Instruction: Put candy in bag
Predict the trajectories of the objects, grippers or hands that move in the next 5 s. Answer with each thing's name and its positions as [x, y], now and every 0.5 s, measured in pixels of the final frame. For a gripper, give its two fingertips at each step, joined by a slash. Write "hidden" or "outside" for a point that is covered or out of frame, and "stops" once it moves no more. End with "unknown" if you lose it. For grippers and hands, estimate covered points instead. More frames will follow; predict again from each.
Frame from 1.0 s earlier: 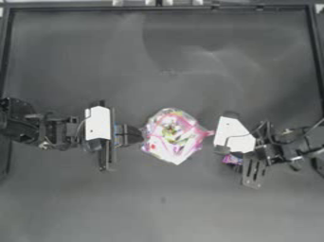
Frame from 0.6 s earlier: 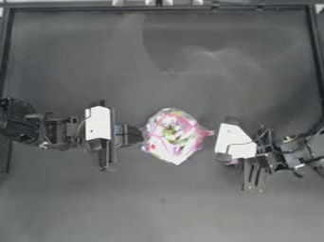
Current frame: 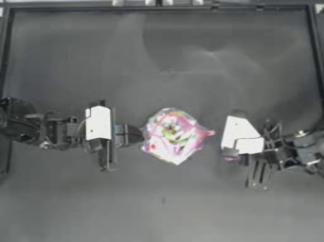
purple wrapped candy: [232, 157] [210, 146] [189, 137] [185, 136] [181, 136] [178, 135] [177, 132] stops
right gripper: [232, 159]/[233, 154] [212, 148]/[213, 143] [190, 138]/[191, 133] [185, 140]/[188, 130] [181, 141]/[184, 127] [178, 142]/[183, 123] [185, 142]/[191, 113] [197, 141]/[204, 108] [208, 139]/[215, 107] stops

